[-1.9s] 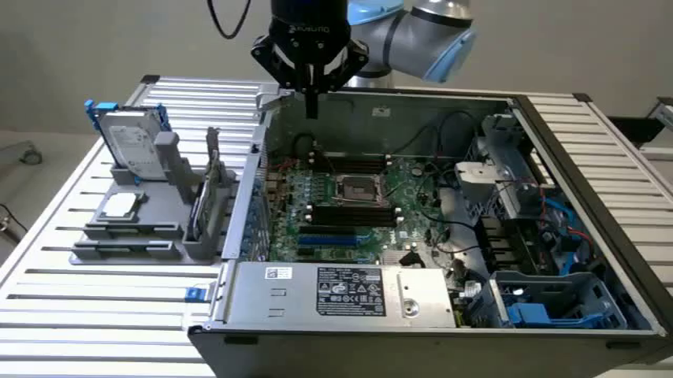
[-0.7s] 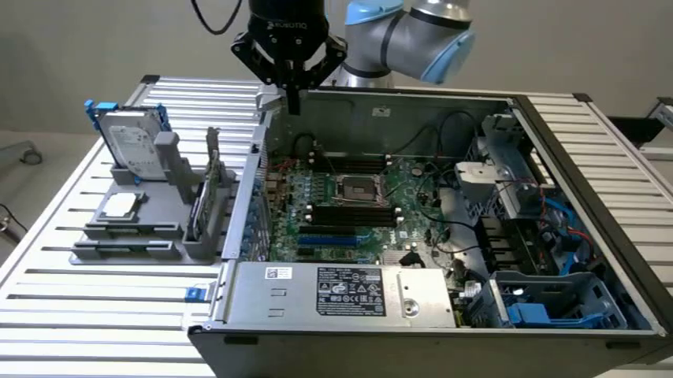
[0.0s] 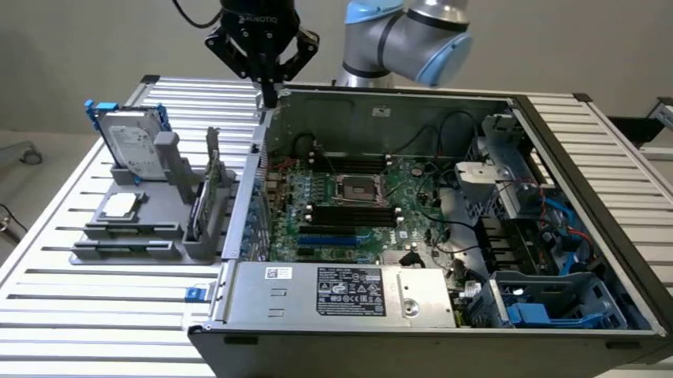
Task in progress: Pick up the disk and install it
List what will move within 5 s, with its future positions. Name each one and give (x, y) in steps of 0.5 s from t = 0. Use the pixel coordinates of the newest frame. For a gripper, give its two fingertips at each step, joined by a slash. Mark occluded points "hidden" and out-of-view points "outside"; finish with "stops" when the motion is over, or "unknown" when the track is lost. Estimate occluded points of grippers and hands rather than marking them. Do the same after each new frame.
gripper: (276, 108)/(275, 108) (261, 104)/(260, 104) (244, 101)/(244, 101) (226, 98)/(226, 98) (208, 96)/(208, 96) (191, 93)/(191, 93) (175, 91)/(175, 91) (160, 88)/(160, 88) (145, 85)/(145, 85) (132, 82)/(131, 81) (120, 77)/(120, 77)

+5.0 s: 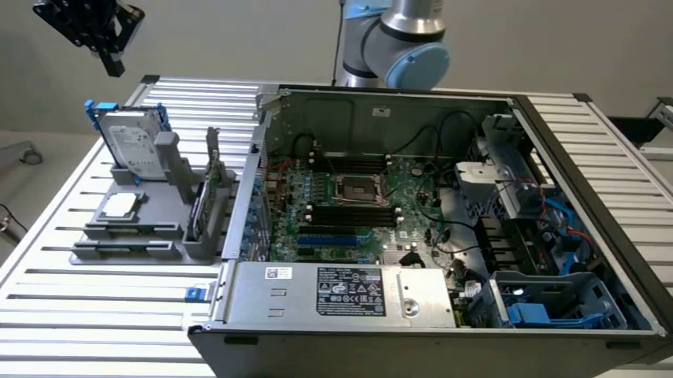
gripper: (120, 77)/(120, 77) (113, 74)/(113, 74) (102, 71)/(102, 71) (99, 71)/(98, 71) (98, 71)/(98, 71) (98, 71)/(98, 71) (98, 72)/(98, 72) stops

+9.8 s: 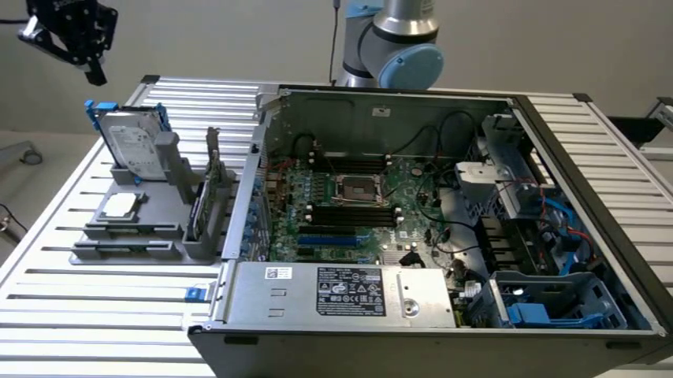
gripper: (101, 87)/(100, 87) (101, 87)/(101, 87) (101, 87)/(101, 87) (101, 87)/(101, 87) (101, 87)/(101, 88) (102, 88)/(102, 88) (102, 87)/(101, 89) (105, 84)/(99, 93) (108, 88)/(101, 99) (110, 91)/(102, 106) (112, 96)/(103, 111)

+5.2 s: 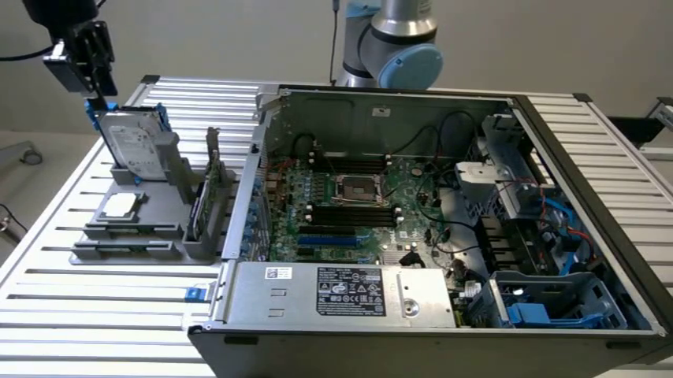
gripper: (112, 98)/(104, 113) (113, 104)/(105, 119) (115, 109)/(107, 124) (117, 113)/(109, 128) (119, 118)/(111, 133) (120, 121)/(113, 136) stops

